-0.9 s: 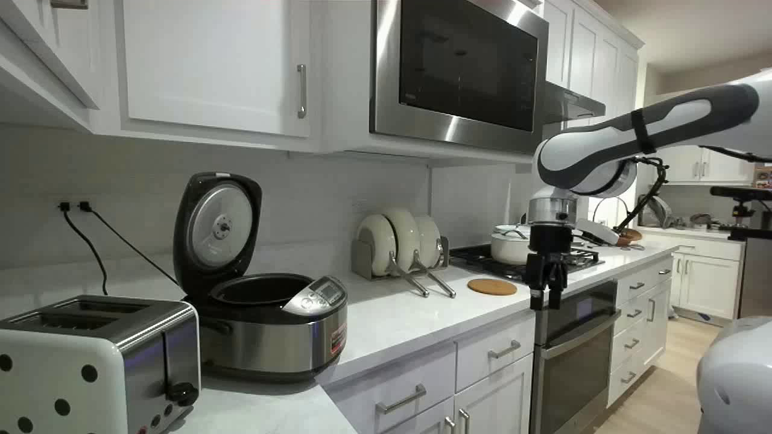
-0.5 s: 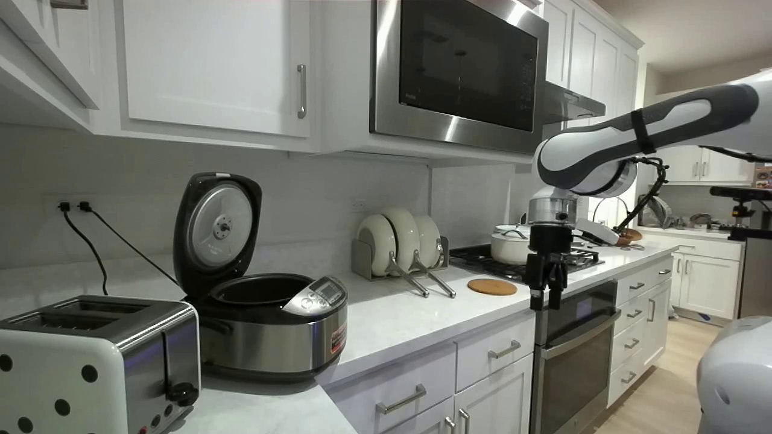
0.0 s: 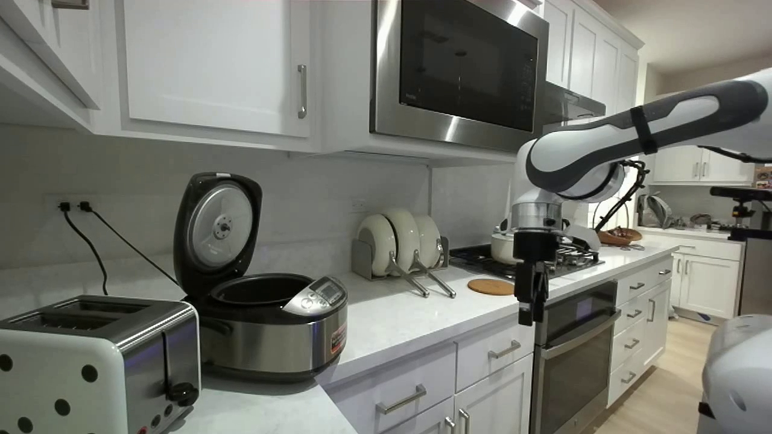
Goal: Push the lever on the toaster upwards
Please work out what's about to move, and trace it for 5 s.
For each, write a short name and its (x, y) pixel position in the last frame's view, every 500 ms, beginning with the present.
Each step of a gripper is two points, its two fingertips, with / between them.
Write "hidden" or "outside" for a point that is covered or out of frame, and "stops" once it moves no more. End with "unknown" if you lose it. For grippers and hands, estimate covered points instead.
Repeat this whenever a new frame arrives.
gripper: (535, 322)/(525, 325) (511, 339)/(514, 346) (481, 349)/(492, 366) (449, 361)/(462, 389) (404, 389)/(416, 433) (341, 401)/outside (276, 406)/outside (229, 409)/outside (199, 400)/outside (181, 416)/(165, 431) (172, 432)/(171, 433)

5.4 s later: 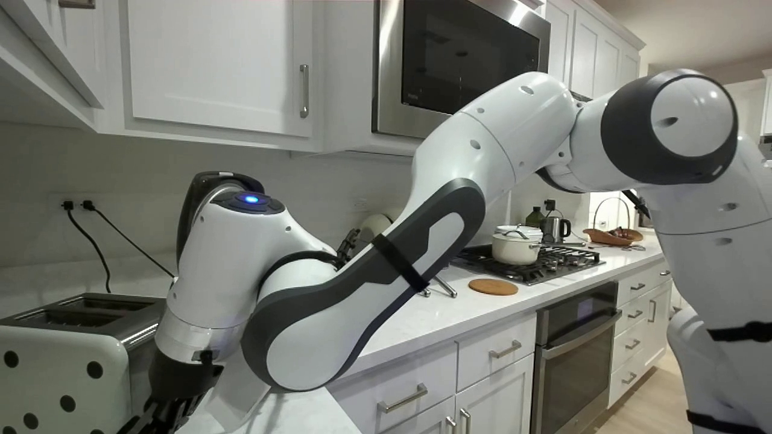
gripper: outside (151, 433)/(151, 433) (153, 433)/(152, 433) outside (151, 433)/outside (150, 433)/(150, 433) (150, 433)/(149, 433) outside (190, 414)/(190, 415) (219, 399)/(218, 399) (266, 364)/(266, 364)

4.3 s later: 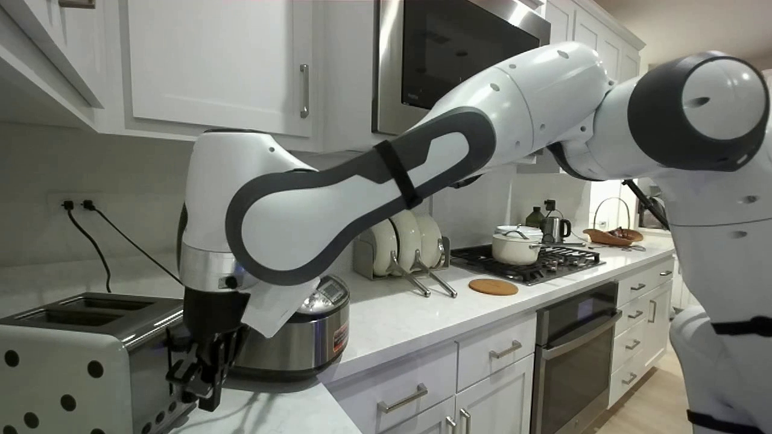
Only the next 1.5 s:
gripper: (207, 404)/(207, 405) (250, 377)/(250, 377) (294, 346)/(293, 346) (325, 326)/(310, 338)

